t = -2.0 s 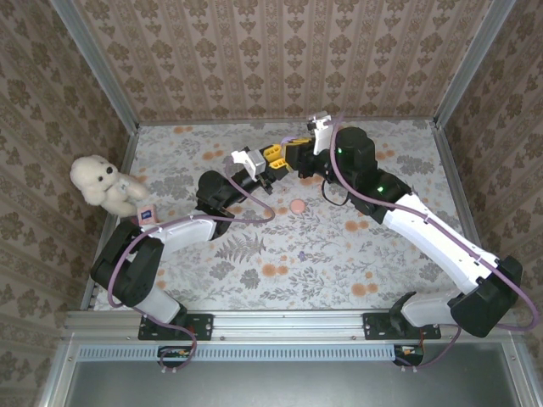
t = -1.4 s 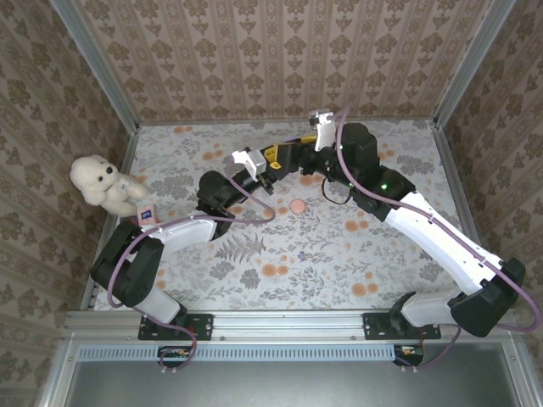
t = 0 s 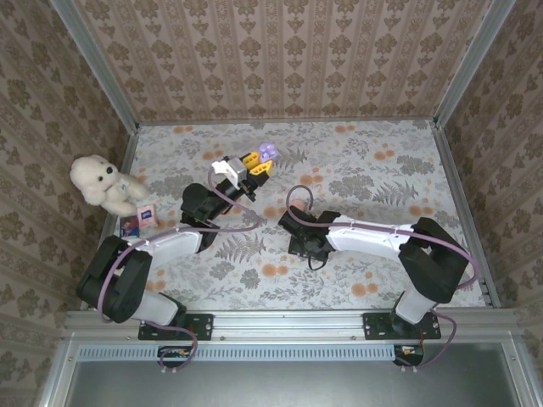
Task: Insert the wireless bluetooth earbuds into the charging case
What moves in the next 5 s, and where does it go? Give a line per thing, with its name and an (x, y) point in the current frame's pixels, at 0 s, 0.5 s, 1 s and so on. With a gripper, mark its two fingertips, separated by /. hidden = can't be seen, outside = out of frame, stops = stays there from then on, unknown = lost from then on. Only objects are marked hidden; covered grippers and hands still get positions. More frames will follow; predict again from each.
purple charging case: (268, 152) (266, 153) (265, 152) (265, 152) (265, 152) (265, 152) (269, 147) (276, 146) (282, 145) stops
robot's left gripper: (265, 157)/(269, 161) (263, 157)/(267, 161) (262, 156)/(266, 161) (262, 156)/(266, 161) (262, 156)/(266, 161) (263, 157)/(267, 161) (267, 152)/(271, 156) (281, 149)/(284, 154) (284, 149)/(286, 155) stops
robot's right gripper: (298, 248)/(315, 252) (295, 247)/(307, 250) (298, 251)/(307, 254) (300, 252)/(306, 254) (301, 251)/(304, 252) (304, 215)/(308, 217) (315, 155)/(319, 156) (300, 138)/(304, 137) (296, 135)/(299, 135) stops

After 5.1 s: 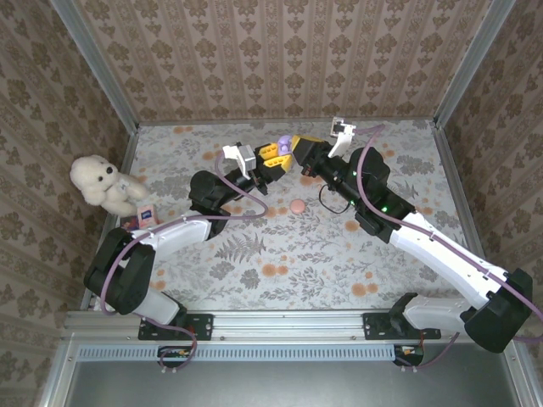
purple charging case: (285, 145) (284, 144) (284, 143) (284, 143) (284, 143) (285, 146) (291, 157) (293, 163) (287, 167) (251, 152) (249, 178)
purple earbud: (288, 143) (287, 143) (286, 143) (286, 143) hidden (287, 148) (294, 160) (296, 165) hidden hidden hidden
robot's left gripper: (286, 150)/(289, 155) (285, 149)/(288, 154) (285, 149)/(288, 154) (285, 148)/(288, 153) (285, 149)/(288, 154) (285, 148)/(288, 153) (289, 164)/(291, 169) (291, 167)/(293, 173) (293, 170)/(295, 175) (249, 156)/(251, 155) (248, 185)/(250, 182)
robot's right gripper: (295, 138)/(298, 138) (293, 139)/(296, 139) (292, 139)/(295, 139) (291, 140)/(294, 140) (287, 142)/(298, 142) (297, 136)/(314, 138) (300, 116)/(319, 122) (286, 150)/(302, 153) (298, 155)/(318, 159) (315, 184)/(334, 191) (309, 188)/(327, 195)

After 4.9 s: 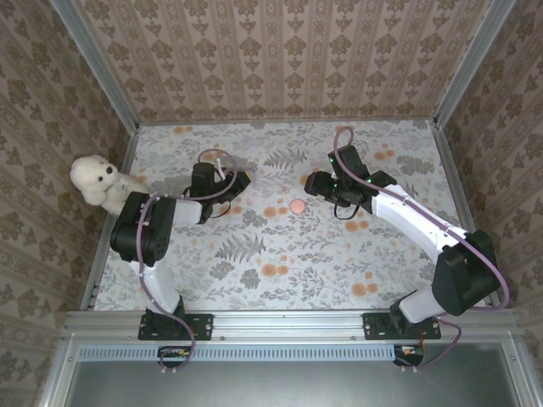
purple charging case: (249, 176) (249, 187) stops
robot's left gripper: (247, 180)/(250, 178) (247, 192)/(249, 189) (237, 193)/(244, 184) (217, 171)/(229, 163) (176, 177)/(197, 160) (171, 176)/(188, 155) (180, 170)/(195, 150) (202, 160)/(220, 145) (215, 163)/(236, 150) (215, 164)/(237, 151) (220, 169)/(242, 158)
robot's right gripper: (310, 187)/(328, 194) (305, 191)/(324, 198) (301, 197)/(320, 203) (295, 199)/(314, 205) (294, 199)/(312, 208) (291, 203)/(308, 212) (294, 207)/(306, 211) (290, 221)/(306, 222) (289, 220)/(307, 224) (291, 219)/(307, 224) (294, 219)/(307, 224)

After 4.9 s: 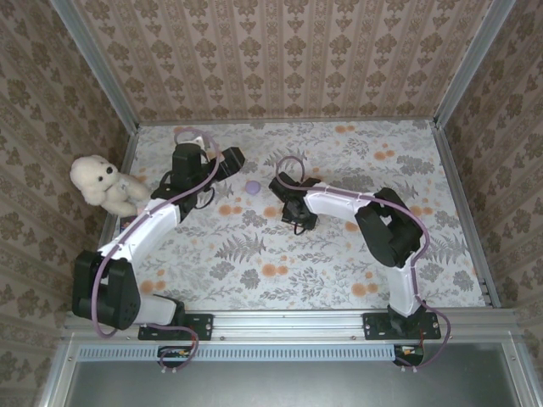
pink charging case: hidden hidden (298, 182) (296, 182) (296, 181) (296, 181) (297, 180) (292, 173) (282, 157) (286, 160) (287, 159)
robot's left gripper: (217, 166)/(239, 155) (244, 185)/(261, 181) (273, 188)/(282, 186) (284, 185)/(292, 185) (291, 182)/(297, 181) (294, 179)/(299, 179) (296, 178)/(299, 178) (291, 175)/(293, 174) (281, 158)/(282, 158) (287, 163)/(287, 163) (286, 161)/(286, 162)
robot's right gripper: (292, 219)/(305, 223) (299, 190)/(310, 198) (296, 177)/(304, 187) (294, 174)/(301, 186) (293, 173)/(299, 185) (293, 173)/(299, 184) (294, 172)/(300, 183) (309, 156)/(318, 174) (306, 160)/(320, 167) (288, 164)/(302, 168) (306, 163)/(319, 171)

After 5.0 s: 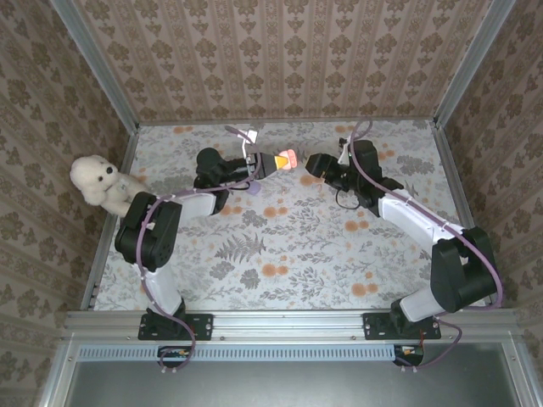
pink charging case: (287, 159) (287, 159) (287, 159) (287, 159) (289, 158) (291, 158) (294, 158) (297, 155) (296, 152) (290, 149) (284, 145)
robot's left gripper: (286, 161)/(286, 161) (286, 161)/(286, 161) (286, 161)/(286, 161) (286, 161)/(286, 161) (288, 160)/(287, 161) (283, 157)/(283, 157) (267, 147)/(269, 149) (259, 148)/(275, 160) (220, 129)/(243, 130) (220, 129)/(238, 123) (226, 117)/(244, 118)
robot's right gripper: (306, 163)/(319, 171) (302, 162)/(313, 167) (292, 162)/(300, 165) (293, 163)/(299, 165) (293, 162)/(294, 163) (294, 163)/(294, 164) (300, 162)/(301, 162) (309, 158)/(310, 158) (304, 151)/(305, 151) (298, 143)/(298, 143) (293, 143)/(293, 142)

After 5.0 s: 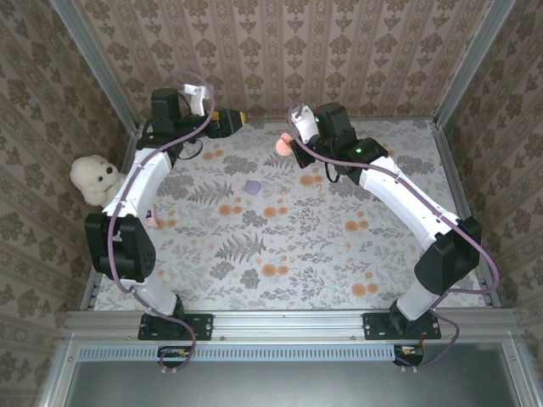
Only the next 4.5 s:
pink charging case: (284, 145) (288, 156) (288, 165) (287, 170) (286, 172) (286, 172) (286, 170) (282, 165) (273, 159) (268, 148)
robot's left gripper: (226, 117)/(244, 117) (262, 143)/(274, 158) (273, 154)/(278, 168) (282, 166)/(285, 176) (282, 171)/(284, 179) (284, 175)/(285, 179) (286, 174)/(287, 177) (279, 164)/(281, 167) (271, 162)/(274, 166) (266, 151)/(270, 154)
robot's right gripper: (293, 143)/(293, 142) (294, 154)/(295, 154) (297, 161)/(298, 161) (293, 169)/(294, 168) (292, 170)/(293, 169) (293, 169)/(293, 168) (294, 168)/(297, 165) (312, 167)/(327, 156) (313, 169)/(330, 162) (309, 173)/(326, 174)

